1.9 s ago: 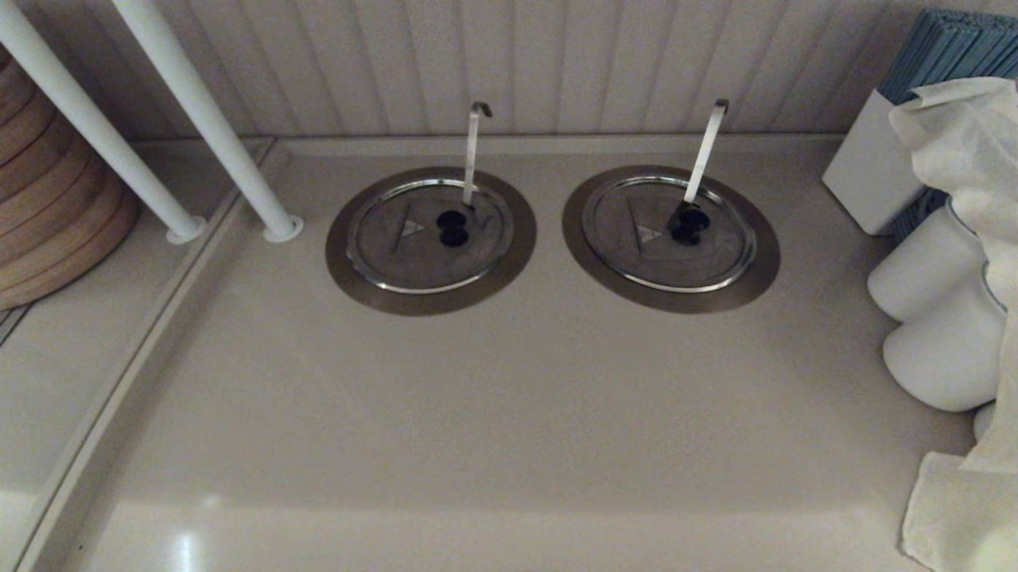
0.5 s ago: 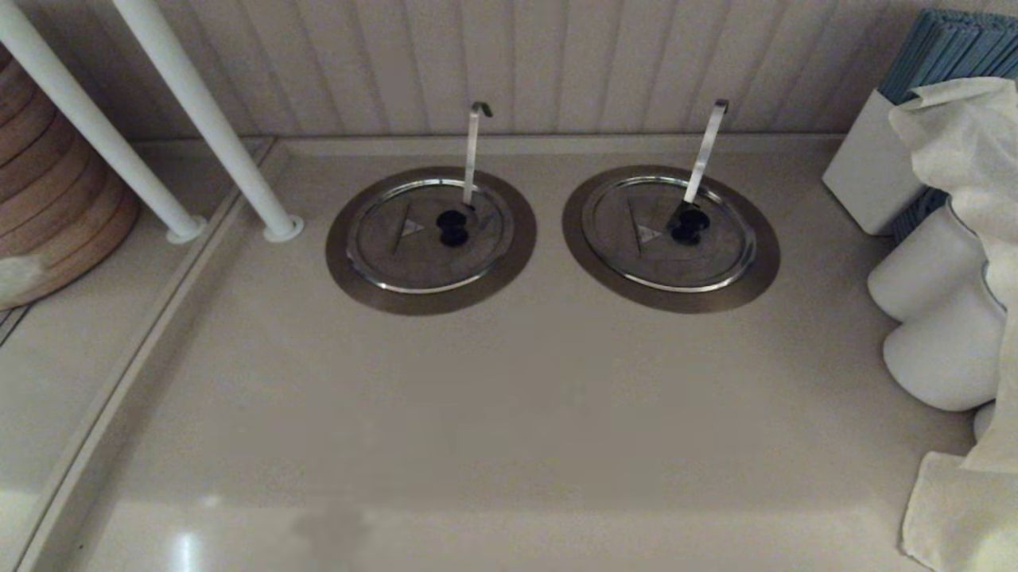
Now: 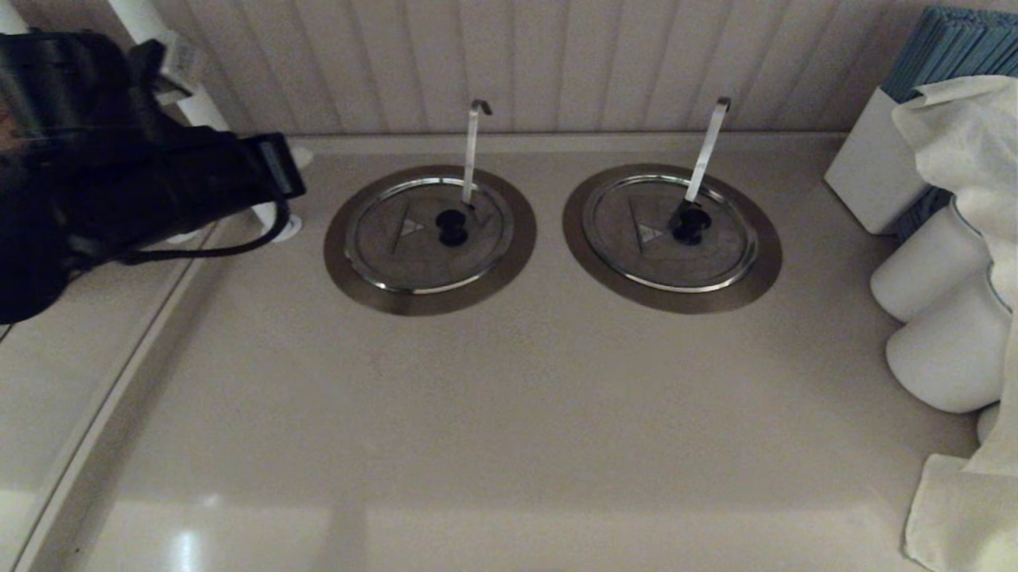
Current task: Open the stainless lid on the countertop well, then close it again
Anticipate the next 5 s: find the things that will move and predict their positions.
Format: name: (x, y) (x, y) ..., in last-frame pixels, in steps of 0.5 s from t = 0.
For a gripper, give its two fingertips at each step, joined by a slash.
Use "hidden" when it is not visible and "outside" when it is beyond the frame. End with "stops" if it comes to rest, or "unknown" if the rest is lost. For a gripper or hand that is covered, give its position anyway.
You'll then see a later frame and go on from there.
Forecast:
robot's left gripper: (308, 156)/(311, 155) (421, 189)/(423, 189) (447, 230)/(460, 229) (434, 231)/(479, 228) (429, 227)/(486, 225) (430, 232)/(487, 231) (420, 228)/(480, 233) (418, 224)/(481, 229) (410, 218)/(475, 229) (411, 217)/(476, 228) (400, 213)/(466, 223)

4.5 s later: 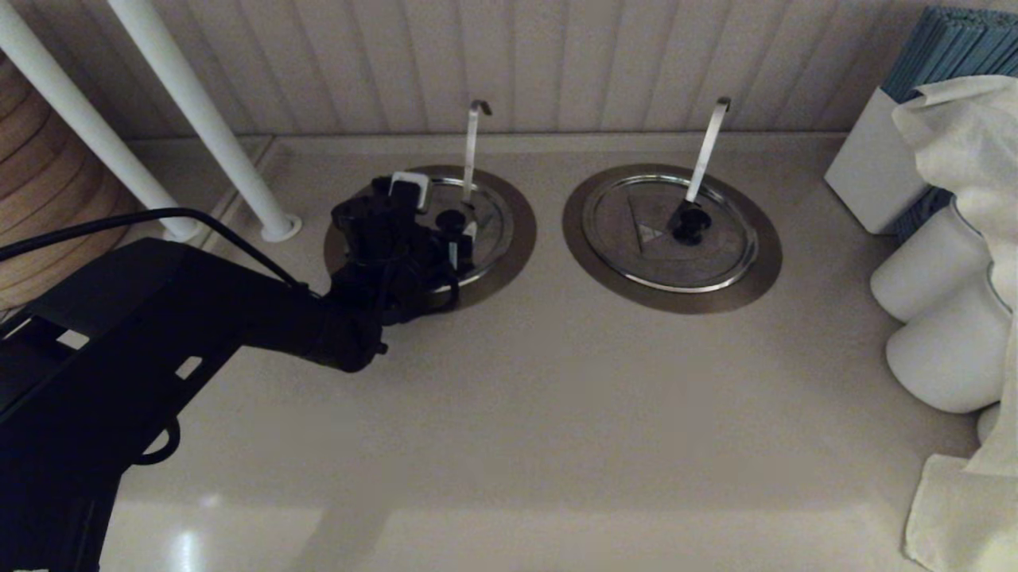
hinged stainless lid with black knob: (442, 226) (441, 224) (440, 223) (435, 220) (422, 212) (406, 207) (391, 205) (379, 205) (370, 205) (366, 205) (361, 209)
robot's left gripper: (411, 218)/(476, 228) (401, 214)/(467, 224) (395, 209)/(462, 219) (387, 201)/(454, 210) (366, 187)/(436, 194) (344, 179)/(415, 184) (321, 170)/(394, 175) (295, 163)/(370, 166) (262, 152)/(339, 154) (252, 149)/(326, 149) (249, 155)/(319, 147)

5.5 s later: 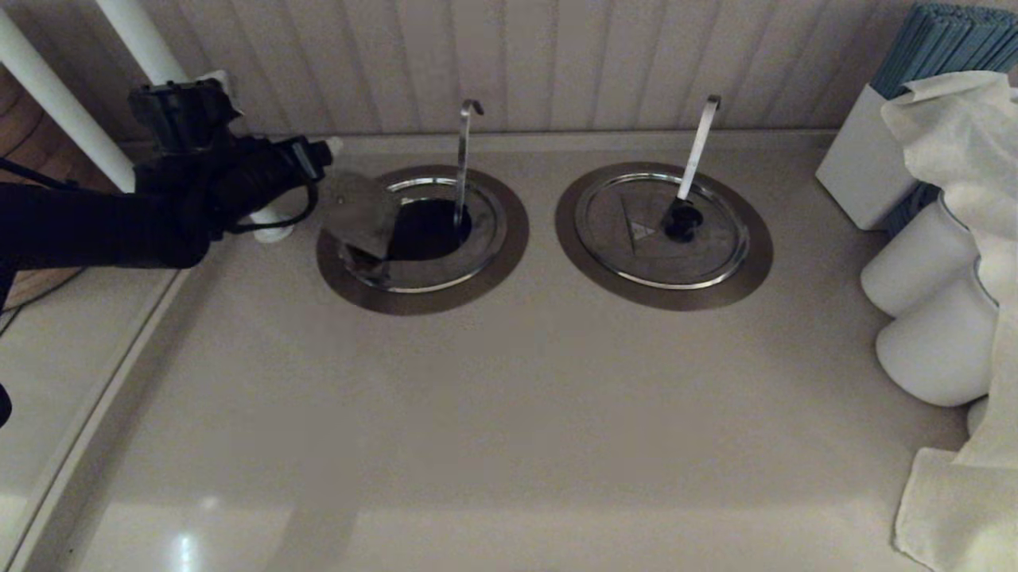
robot's left gripper: (247, 162)/(309, 143) (243, 158)/(305, 136) (322, 180)/(383, 161) (381, 200)/(444, 187) (412, 204)/(477, 203) (421, 218)/(485, 217) (431, 212)/(494, 214) (441, 221)/(501, 223) (441, 200)/(501, 200) (445, 209)/(503, 210) (458, 217)/(489, 218)

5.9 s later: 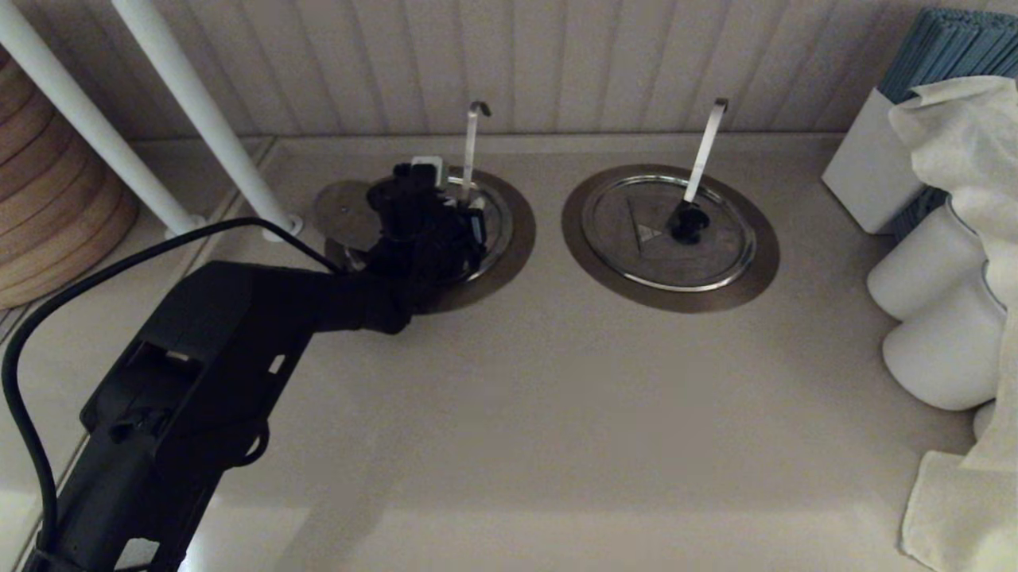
robot's left gripper: (456, 201)/(478, 202) (456, 179)/(462, 179) (461, 186)/(463, 186) (462, 192)/(464, 192) (446, 184)/(475, 184) (449, 193)/(497, 195) (443, 198)/(496, 201) (441, 200)/(495, 202) (455, 200)/(480, 201) (466, 194)/(468, 194) (464, 179)/(466, 179)

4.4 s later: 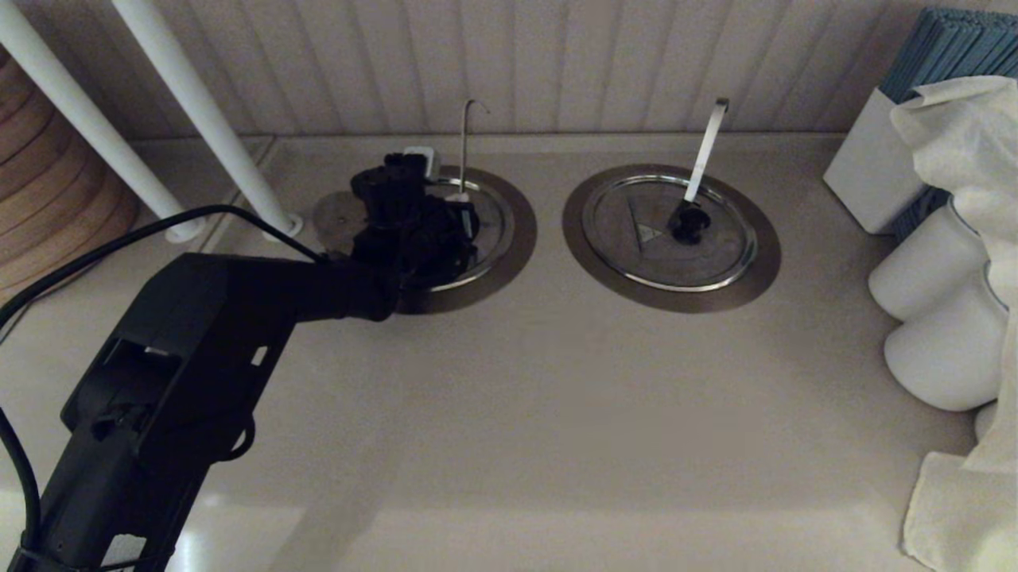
steel ladle with hooked handle: (463, 175) (458, 161) (448, 156) (433, 160) (423, 160) (413, 159) (436, 167) (454, 166) (418, 173) (390, 169) (427, 164)
robot's left gripper: (466, 198)/(468, 198) (463, 180)/(465, 180) (460, 184)/(462, 184) (442, 184)/(444, 184) (426, 207)/(428, 207) (404, 200)/(406, 200) (441, 193)/(443, 193) (466, 198)/(468, 198) (430, 207)/(432, 207) (399, 204)/(401, 205) (433, 199)/(435, 199)

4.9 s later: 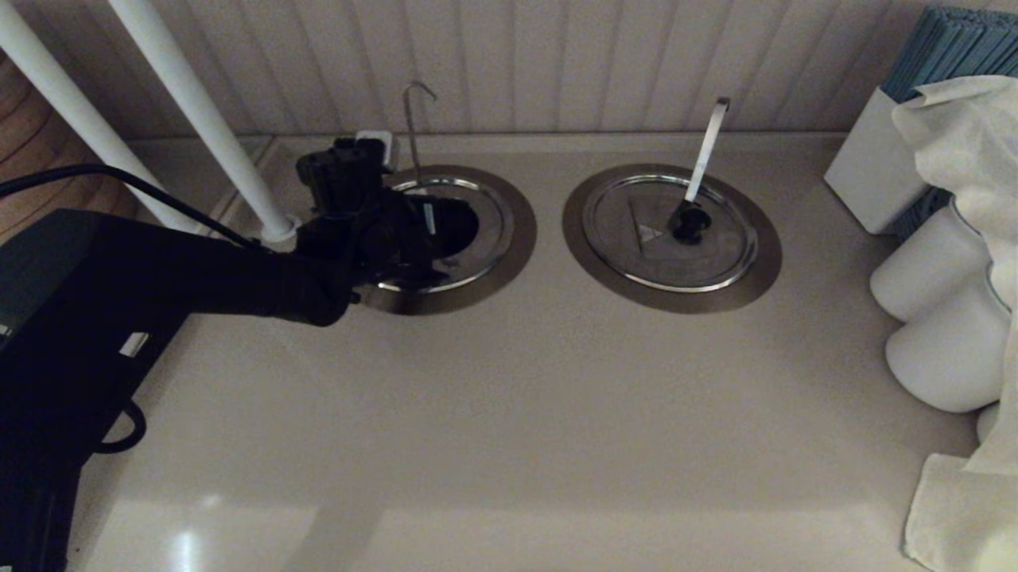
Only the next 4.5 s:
steel ladle with hooked handle: (415, 161) (460, 173) (488, 189) stops
robot's left gripper: (422, 194)/(424, 194) (455, 206)/(457, 206) (439, 194)/(468, 196) (399, 176)/(453, 178) (322, 174)/(387, 167) (257, 191)/(328, 158) (264, 209)/(336, 166) (291, 238)/(358, 199) (299, 237)/(363, 198) (320, 241)/(381, 202)

